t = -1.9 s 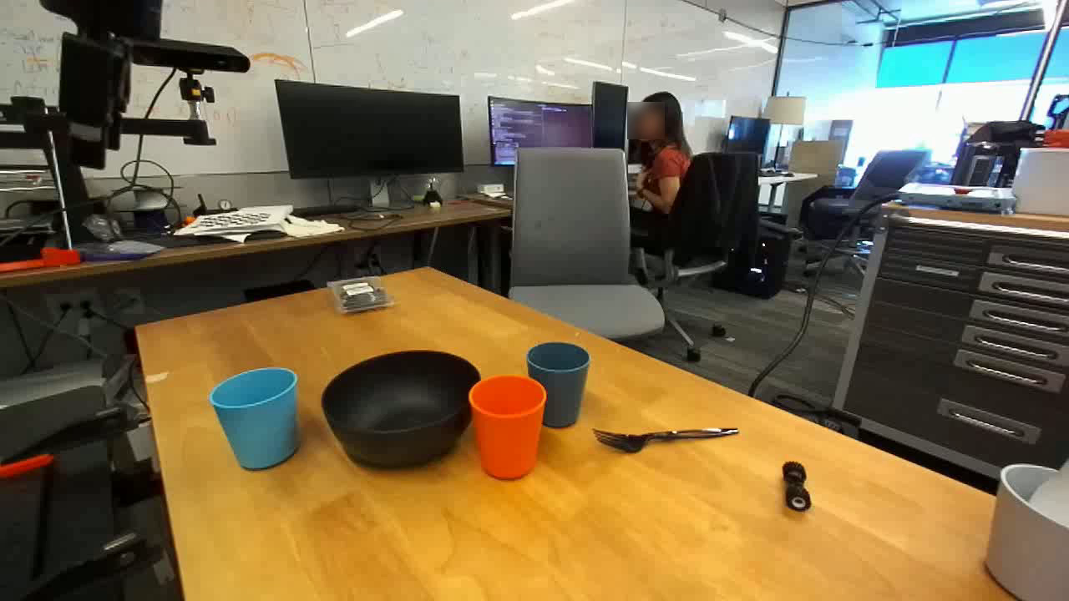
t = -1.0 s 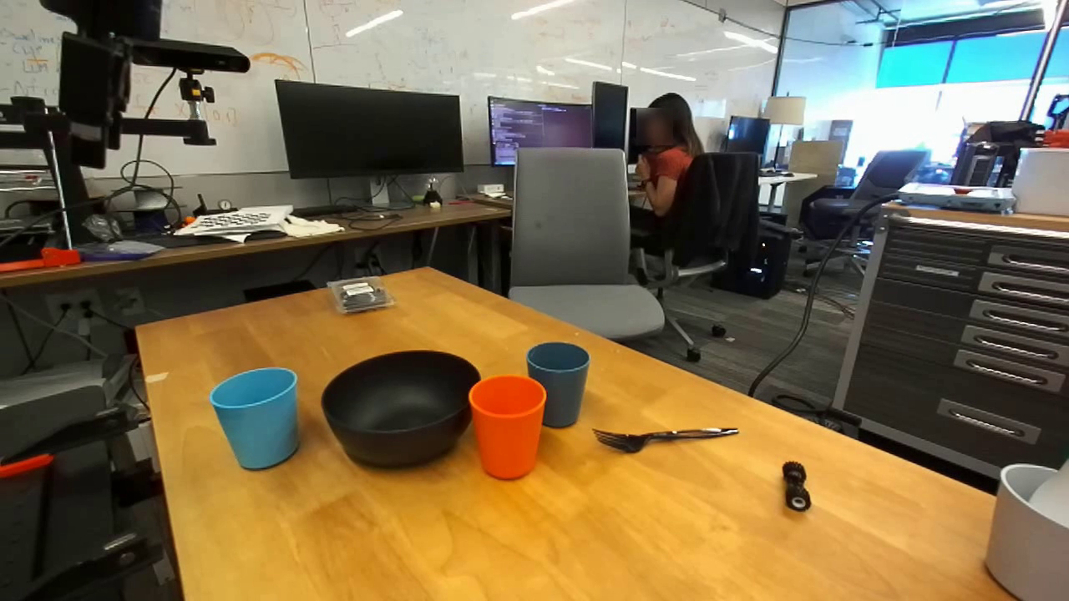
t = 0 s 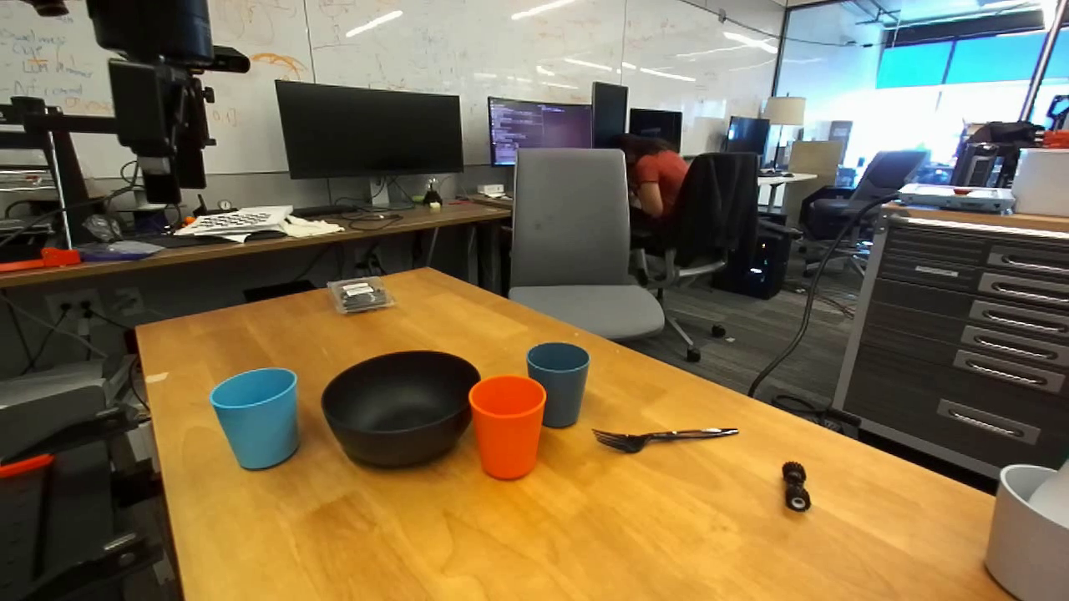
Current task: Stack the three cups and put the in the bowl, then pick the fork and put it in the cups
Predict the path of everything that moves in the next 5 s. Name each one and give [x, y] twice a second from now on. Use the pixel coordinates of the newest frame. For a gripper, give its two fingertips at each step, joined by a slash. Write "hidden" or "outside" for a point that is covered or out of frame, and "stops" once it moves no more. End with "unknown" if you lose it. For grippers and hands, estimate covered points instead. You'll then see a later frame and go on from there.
light blue cup: [257, 417] [257, 417] [257, 417] [257, 417] [257, 417] [257, 417] [257, 417] [257, 417] [257, 413] [247, 402] [228, 364]
gripper: [168, 202]/[193, 189] [199, 231]/[227, 217] [221, 277]/[245, 256] [221, 314]/[246, 288] [230, 355]/[258, 324] [233, 406]/[262, 368] [231, 426]/[255, 387] [232, 428]/[244, 406] [248, 415]/[250, 412] [245, 412]/[247, 409] [201, 365]/[204, 362]

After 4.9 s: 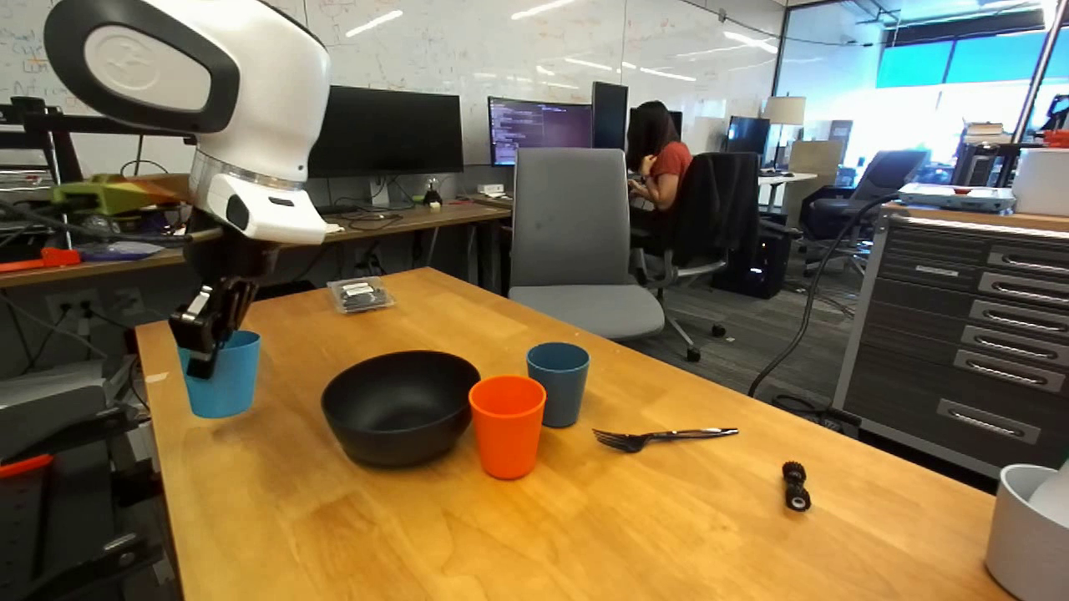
light blue cup: [220, 374] [278, 296] [344, 223] [429, 194] [484, 231] [499, 287] [502, 328] [504, 351] [504, 366] [503, 378] [505, 394]
gripper: [201, 375]/[204, 373] [242, 299]/[245, 297] [321, 223]/[323, 220] [405, 180]/[408, 178] [461, 231]/[465, 228] [469, 292]/[473, 289] [473, 333]/[477, 330] [476, 358]/[480, 355] [477, 372]/[481, 369] [474, 382]/[479, 378] [464, 385]/[493, 361]

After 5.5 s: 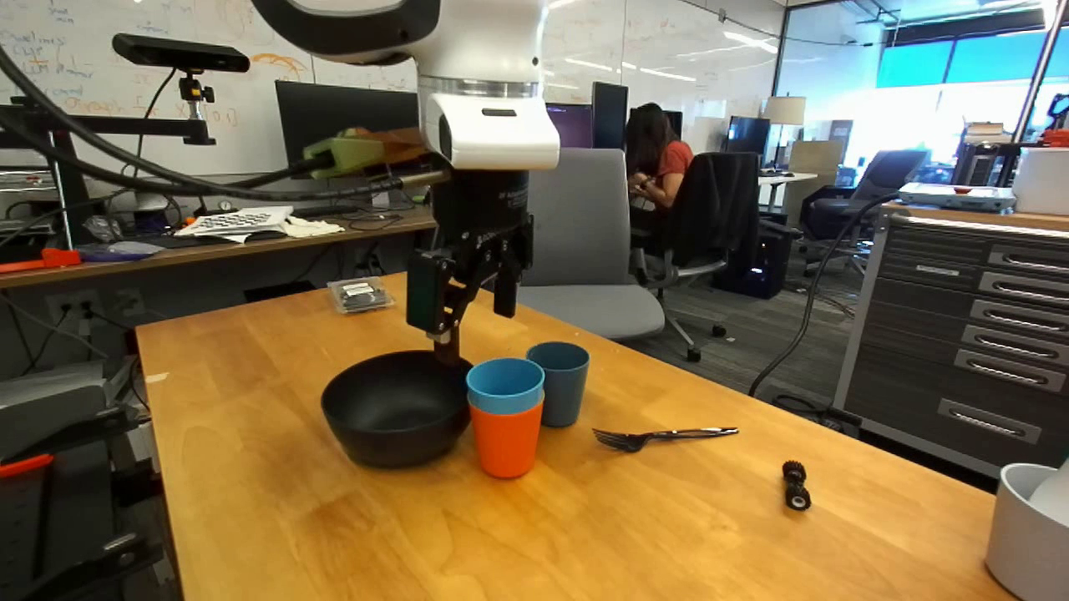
gripper: [449, 362]/[501, 319] [430, 334]/[481, 294] [423, 346]/[477, 306] [429, 368]/[483, 323] [419, 415]/[474, 364] [434, 437]/[483, 383] [437, 452]/[482, 397] [459, 454]/[490, 413] [481, 441]/[488, 432] [487, 432]/[491, 428] [480, 420]/[484, 415]

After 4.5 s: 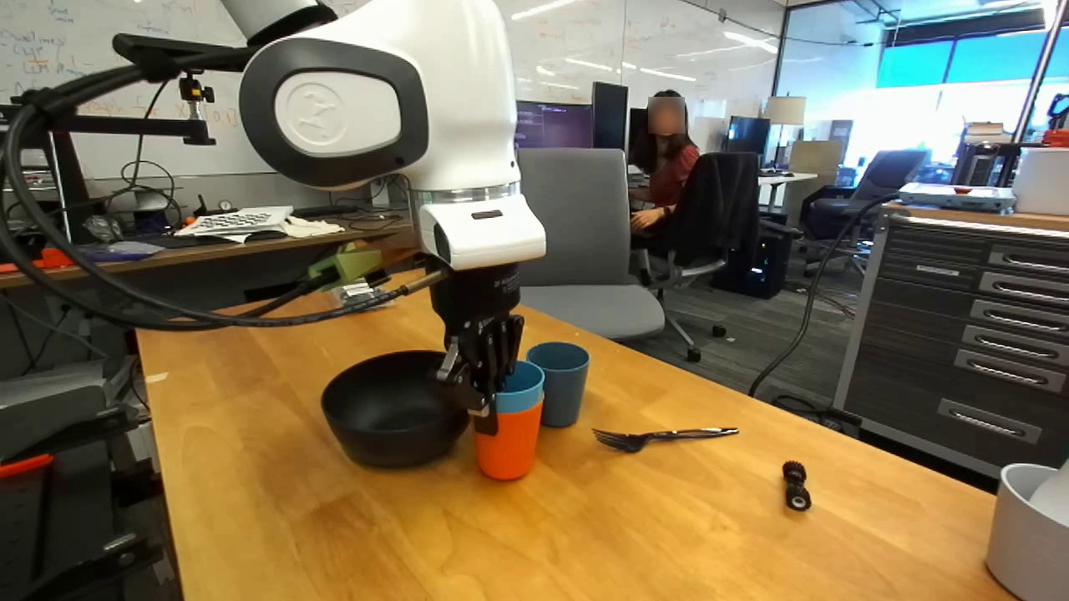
light blue cup: [506, 411] [497, 395] [486, 336] [490, 266] [518, 233] [545, 244] [555, 274] [563, 301] [561, 324] [554, 348] [552, 361]
orange cup: [506, 427] [497, 413] [486, 354] [491, 284] [520, 251] [547, 261] [555, 290] [563, 317] [561, 339] [553, 363] [551, 376]
gripper: [487, 432]/[491, 428] [480, 416]/[483, 412] [468, 354]/[471, 350] [474, 279]/[478, 276] [506, 242]/[509, 239] [537, 256]/[539, 254] [549, 290]/[551, 288] [552, 315]/[554, 312] [549, 339]/[551, 336] [541, 361]/[543, 358] [533, 375]/[551, 353]

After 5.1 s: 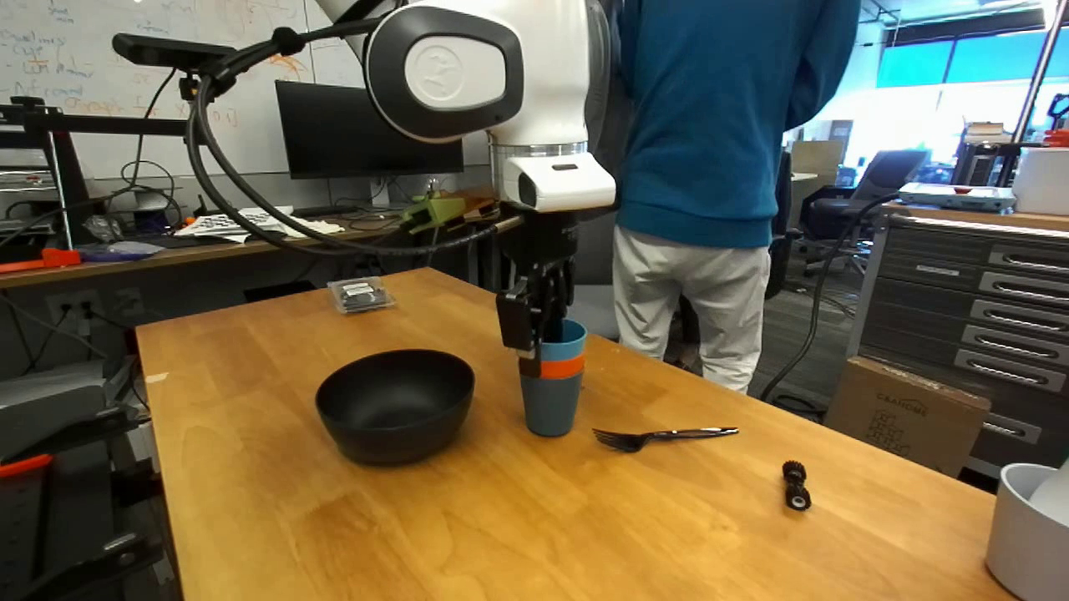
light blue cup: [551, 362] [551, 362] [551, 362] [547, 363] [543, 360] [540, 350] [522, 301] [466, 246] [415, 254] [386, 305] [381, 333]
orange cup: [551, 377] [551, 377] [551, 377] [547, 378] [543, 375] [540, 366] [523, 317] [467, 262] [416, 271] [387, 321] [382, 349]
dark teal cup: [551, 394] [551, 394] [551, 394] [547, 395] [543, 392] [540, 384] [523, 335] [468, 279] [416, 288] [388, 338] [384, 366]
gripper: [532, 375]/[551, 351] [518, 379]/[550, 341] [509, 393]/[539, 358] [522, 395]/[533, 381] [531, 387]/[534, 383] [528, 384]/[531, 380] [518, 325]/[521, 321] [448, 245]/[451, 242] [403, 269]/[406, 266] [370, 326]/[373, 323] [371, 350]/[374, 346]

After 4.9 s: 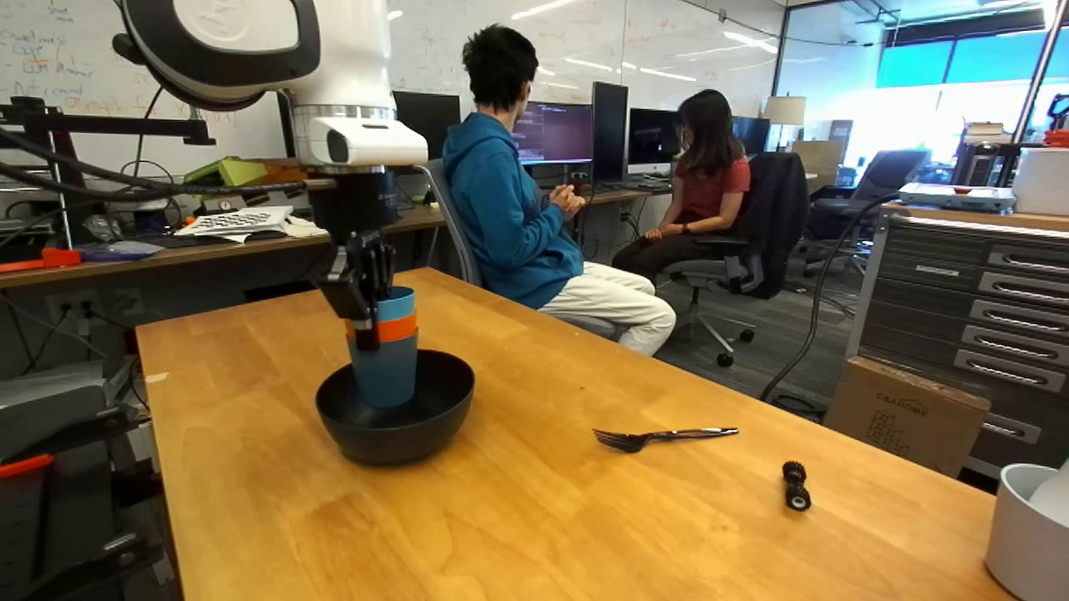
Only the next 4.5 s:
light blue cup: [381, 331] [382, 348] [388, 364] [390, 370] stops
orange cup: [382, 347] [384, 365] [390, 381] [392, 386] stops
dark teal cup: [384, 364] [386, 381] [391, 397] [393, 403] stops
gripper: [370, 348]/[373, 345] [370, 368]/[373, 364] [377, 387]/[380, 383] [378, 392]/[381, 388] [367, 403]/[388, 379] [362, 394]/[399, 355] [377, 339]/[411, 308] [391, 311]/[424, 283] [433, 295]/[463, 265] [436, 287]/[466, 258]

